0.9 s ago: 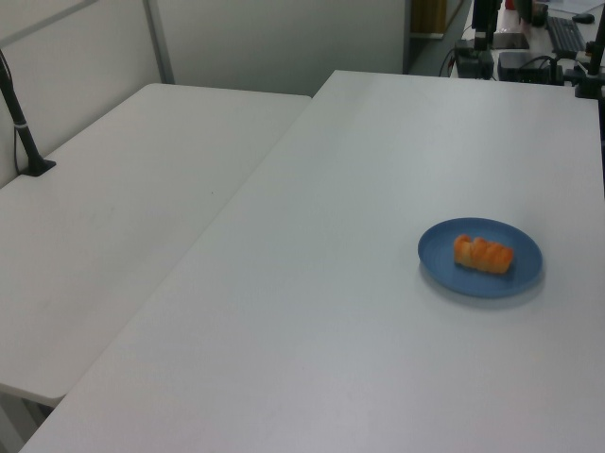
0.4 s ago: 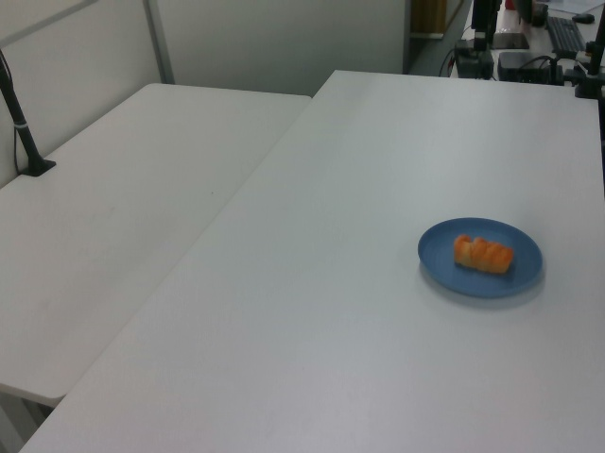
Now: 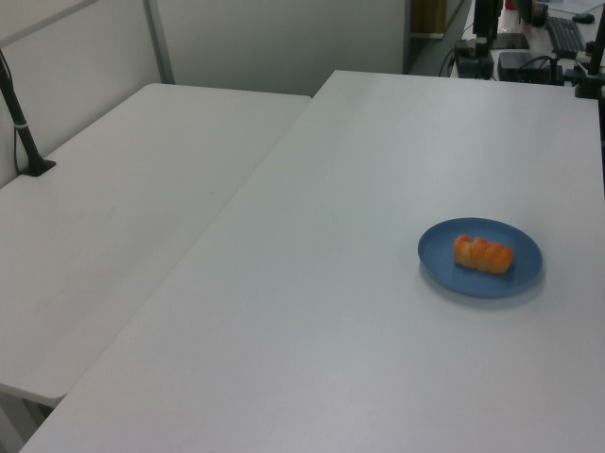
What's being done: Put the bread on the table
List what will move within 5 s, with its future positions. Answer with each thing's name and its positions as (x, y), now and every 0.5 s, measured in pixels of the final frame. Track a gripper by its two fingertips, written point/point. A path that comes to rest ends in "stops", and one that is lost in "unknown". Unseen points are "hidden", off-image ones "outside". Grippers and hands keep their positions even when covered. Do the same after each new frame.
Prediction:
bread roll: (483, 255) (483, 255) (483, 255) (483, 255) (483, 255) (484, 254) (487, 251) (485, 221) (456, 172) (405, 156) (363, 159)
gripper: (490, 39)/(481, 56) (512, 83)/(509, 101) (500, 153)/(493, 176) (494, 199)/(483, 223) (487, 226)/(474, 251) (485, 242)/(473, 264) (482, 251)/(477, 260) (485, 221)/(480, 230) (459, 170)/(455, 178) (404, 155)/(399, 163) (360, 158)/(354, 166)

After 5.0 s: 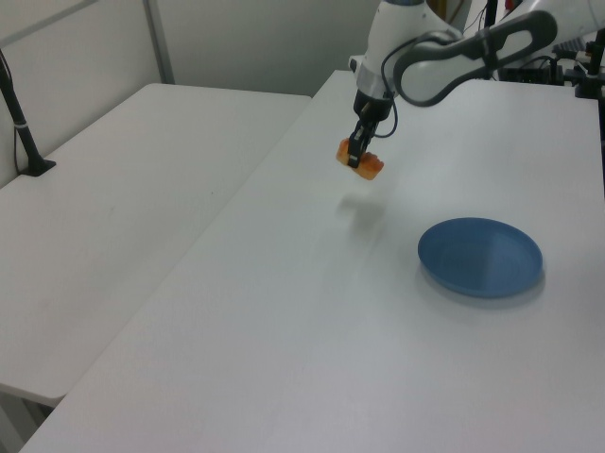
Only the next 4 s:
bread roll: (360, 160) (353, 180) (353, 187) stops
gripper: (359, 159)/(353, 167) (353, 178)/(347, 188) (357, 173)/(346, 193) (362, 140)/(350, 161) (430, 78)/(419, 100) (488, 54)/(479, 74) (494, 55)/(484, 74) stops

